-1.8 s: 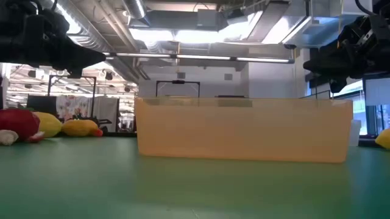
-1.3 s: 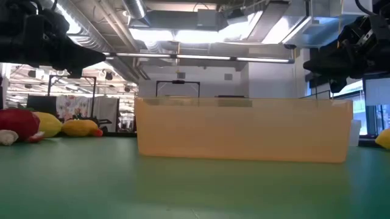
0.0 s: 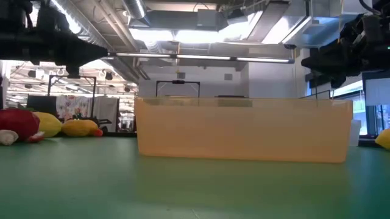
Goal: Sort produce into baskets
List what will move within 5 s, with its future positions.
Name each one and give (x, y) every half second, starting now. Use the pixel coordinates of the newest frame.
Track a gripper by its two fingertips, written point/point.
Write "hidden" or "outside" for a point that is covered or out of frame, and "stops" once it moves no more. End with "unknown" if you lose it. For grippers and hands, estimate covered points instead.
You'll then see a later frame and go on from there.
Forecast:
pale yellow lemon: (44, 125) (44, 125) (44, 125) (44, 125) (44, 125) (44, 125) (44, 125) (44, 125) (44, 124) (46, 124) (78, 112)
robot's left gripper: (108, 52)/(108, 51) (111, 55)/(111, 54) (134, 49)/(134, 49) (121, 70)/(129, 68) (94, 89)/(105, 92) (87, 92)/(97, 97) (78, 96)/(92, 102) (57, 100)/(70, 109) (36, 112)/(45, 124) (35, 127)/(43, 137) (74, 117)/(83, 122)
robot's right gripper: (301, 64)/(301, 64) (296, 62)/(296, 62) (293, 55)/(293, 55) (287, 65)/(287, 65) (278, 72)/(278, 72) (277, 73)/(277, 73) stops

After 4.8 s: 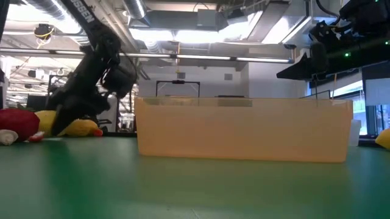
pale yellow lemon: (49, 123) (122, 94) (159, 97) hidden hidden hidden hidden hidden hidden hidden hidden
robot's left gripper: (47, 126)/(54, 133) (124, 99)/(136, 97) (159, 102)/(171, 99) (159, 114)/(173, 112) (153, 106)/(168, 104) (124, 90)/(137, 89) (107, 94)/(122, 98) (99, 101)/(114, 107) (80, 115)/(93, 126) (73, 119)/(85, 132) (77, 125)/(84, 132)
robot's right gripper: (277, 76)/(277, 76) (276, 69)/(276, 69) (275, 61)/(275, 61) (275, 61)/(275, 61) (275, 66)/(275, 66) (275, 66)/(275, 66) (275, 66)/(275, 66) (275, 66)/(275, 66) (275, 66)/(275, 66) (276, 68)/(276, 68) (276, 69)/(276, 69)

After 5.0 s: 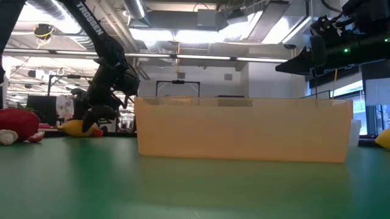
golden yellow lemon: (77, 128) (84, 122) (113, 106) (151, 91) hidden hidden hidden hidden hidden hidden hidden
robot's left gripper: (77, 125)/(84, 132) (82, 120)/(88, 125) (112, 102)/(120, 103) (153, 92)/(159, 90) (155, 112)/(161, 111) (153, 115)/(161, 115) (147, 109)/(156, 108) (120, 77)/(135, 77) (98, 97)/(117, 99) (93, 107)/(113, 110) (100, 106)/(115, 112)

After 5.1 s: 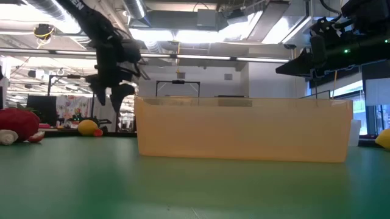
golden yellow lemon: (88, 128) (88, 128) (88, 128) (88, 128) (88, 128) (89, 126) hidden hidden (171, 78) hidden hidden
robot's left gripper: (105, 105)/(117, 112) (101, 104)/(102, 114) (106, 107)/(101, 116) (96, 113)/(89, 121) (94, 121)/(85, 130) (89, 127)/(83, 134) (95, 113)/(90, 120) (133, 89)/(134, 95) (176, 89)/(184, 89) (178, 114)/(187, 115) (177, 114)/(186, 115)

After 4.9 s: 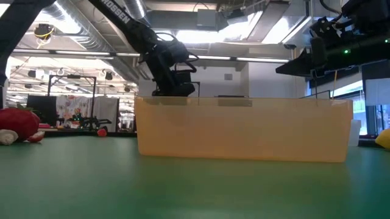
robot's left gripper: (178, 114)/(186, 115) (177, 109)/(189, 111) (178, 76)/(190, 74) (146, 66)/(159, 58) (99, 66)/(112, 59) (47, 58)/(73, 56) outside outside outside outside (31, 66)/(56, 59)

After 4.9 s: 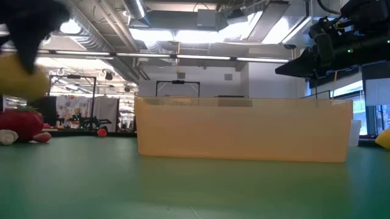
yellow lemon: (18, 77) (113, 47) (157, 49) (179, 73) hidden hidden hidden hidden hidden hidden hidden
robot's left gripper: (2, 76)/(31, 73) (104, 54)/(121, 41) (149, 54)/(163, 45) (174, 75)/(186, 69) (172, 110)/(185, 108) (166, 113)/(182, 112) (170, 85)/(185, 78) (156, 71)/(167, 60) (136, 70)/(144, 52) (124, 58)/(132, 22) (83, 87)/(82, 61)
robot's right gripper: (276, 71)/(276, 71) (276, 71)/(276, 72) (276, 72)/(276, 72) (276, 72)/(277, 73) (276, 71)/(276, 71) (276, 71)/(276, 71) (276, 72)/(277, 72) (276, 72)/(277, 72) (276, 72)/(277, 72) (278, 78)/(278, 79) (280, 85)/(280, 85)

